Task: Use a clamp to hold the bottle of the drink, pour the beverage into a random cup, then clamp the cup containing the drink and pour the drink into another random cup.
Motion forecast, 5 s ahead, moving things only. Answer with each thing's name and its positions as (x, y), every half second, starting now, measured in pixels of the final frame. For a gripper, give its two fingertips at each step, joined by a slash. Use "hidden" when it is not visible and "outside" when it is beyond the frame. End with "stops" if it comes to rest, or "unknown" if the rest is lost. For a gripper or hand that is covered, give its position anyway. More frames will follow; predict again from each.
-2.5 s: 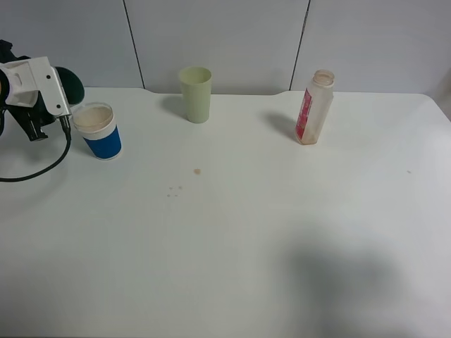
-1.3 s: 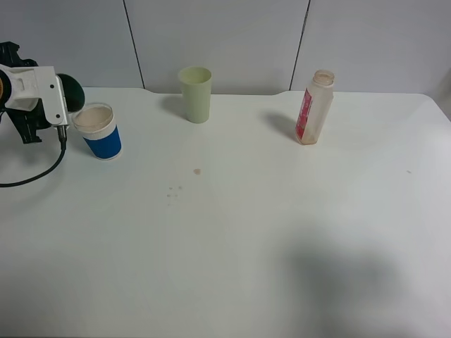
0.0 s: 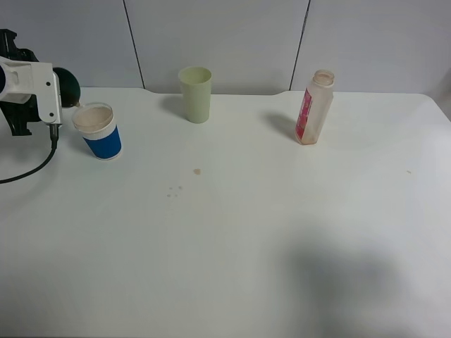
teal cup: (49, 90) (47, 91) (49, 90) (50, 89) (52, 89) (53, 89) (56, 89) (61, 85) (63, 86) (64, 87) (68, 87)
black robot gripper: (44, 73)/(46, 107) (43, 74)/(44, 108) (45, 73)/(45, 107) (48, 71)/(46, 106) (51, 71)/(46, 106) (53, 72)/(46, 106) (57, 72)/(48, 105) (63, 68)/(52, 100) (65, 69)/(53, 100) (68, 71)/(53, 100) (72, 71)/(57, 100)

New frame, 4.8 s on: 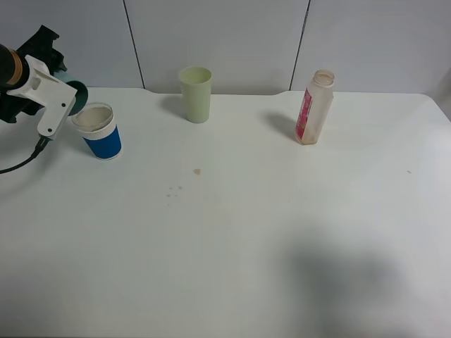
teal cup: (65, 88) (69, 84) (70, 79) (71, 75) (70, 66) (53, 41) (26, 22) (15, 32) (10, 45) hidden hidden
black robot gripper: (69, 72)/(54, 101) (71, 68)/(59, 98) (69, 62)/(63, 95) (68, 57)/(67, 92) (62, 52)/(72, 83) (40, 36)/(66, 61) (12, 25)/(48, 46) (1, 43)/(39, 56) (0, 61)/(31, 72) (0, 94)/(6, 101) (0, 103)/(14, 102)

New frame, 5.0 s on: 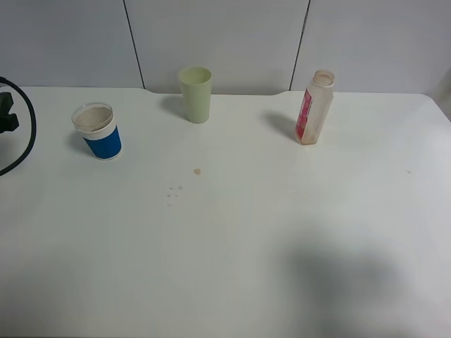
teal cup: hidden (7, 119) (17, 129) (24, 131) (29, 130) (30, 123) (33, 124) (36, 128) (38, 130) stops
black robot gripper: (0, 101)/(12, 100) (0, 128)/(32, 125) (4, 138)/(42, 136) (11, 139)/(49, 138) (16, 138)/(54, 136) (18, 130)/(55, 128) (20, 131)/(58, 129) (23, 134)/(61, 131) (23, 133)/(63, 130) (19, 127)/(62, 124) (15, 116)/(59, 113)

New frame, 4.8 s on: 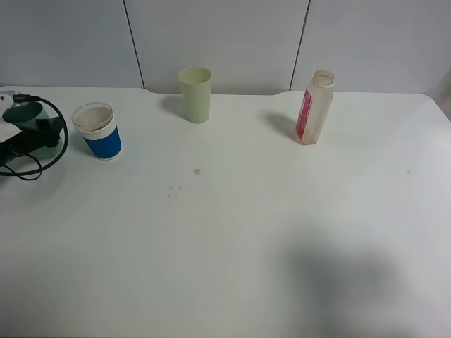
black robot gripper: (16, 123)/(62, 120) (13, 101)/(53, 98) (9, 80)/(44, 75) (4, 59)/(34, 52) (0, 44)/(24, 35) outside outside outside outside outside outside

